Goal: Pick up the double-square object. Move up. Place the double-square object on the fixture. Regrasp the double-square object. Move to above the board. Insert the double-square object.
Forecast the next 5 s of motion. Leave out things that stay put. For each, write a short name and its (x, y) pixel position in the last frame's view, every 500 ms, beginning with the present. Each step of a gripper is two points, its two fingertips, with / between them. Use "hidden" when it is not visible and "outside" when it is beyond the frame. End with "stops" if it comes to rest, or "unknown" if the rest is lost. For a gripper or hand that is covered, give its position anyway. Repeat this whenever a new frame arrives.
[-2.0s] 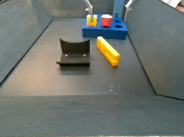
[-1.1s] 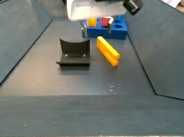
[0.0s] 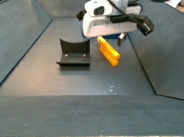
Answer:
yellow double-square peg: (108, 51) (108, 51) (109, 51) (108, 50) (109, 48) (110, 40) (112, 27) (109, 17) (101, 14) (92, 12) (80, 11)
gripper: (99, 49)/(117, 45) (100, 54)/(116, 51) (104, 54)/(111, 53) (102, 53)/(110, 52) (102, 52)/(110, 51) (104, 44)/(112, 42) (104, 34)/(113, 33) (106, 20)/(115, 19) (100, 15)/(110, 15) (87, 17)/(98, 18) (75, 18)/(86, 19)

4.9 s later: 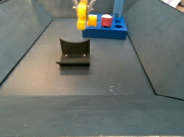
yellow double-square peg: (82, 11) (73, 10) (72, 12) (73, 13) (73, 22) (73, 34) (74, 41) stops
gripper: (77, 18)/(89, 19) (68, 16)/(79, 17) (68, 14)/(79, 14) (68, 12)/(79, 13) (69, 18)/(80, 18) (70, 38)/(79, 38) (69, 43)/(78, 42) (63, 41)/(83, 41) (60, 27)/(82, 26) (57, 10)/(81, 9) outside

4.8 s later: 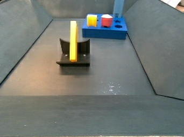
yellow double-square peg: (74, 41) (74, 41) (74, 41) (74, 41) (74, 41) (74, 41) (74, 41) (74, 41) (73, 37) (72, 31) (71, 26)
gripper: outside outside outside outside outside outside outside (61, 9)/(84, 8) (63, 26)/(84, 25) (70, 34)/(79, 34) (68, 21)/(79, 21)

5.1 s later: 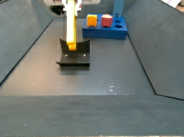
yellow double-square peg: (71, 25) (71, 9) (71, 1) hidden hidden hidden hidden hidden hidden (102, 0) (102, 0)
gripper: (68, 18)/(79, 18) outside outside outside outside outside outside outside outside outside outside

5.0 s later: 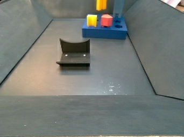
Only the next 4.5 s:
yellow double-square peg: (102, 0) (102, 0) (97, 0) (95, 0) (96, 4) (95, 4) (95, 5) (95, 5) (94, 6) (93, 9)
gripper: outside outside outside outside outside outside outside outside outside outside/(95, 2)

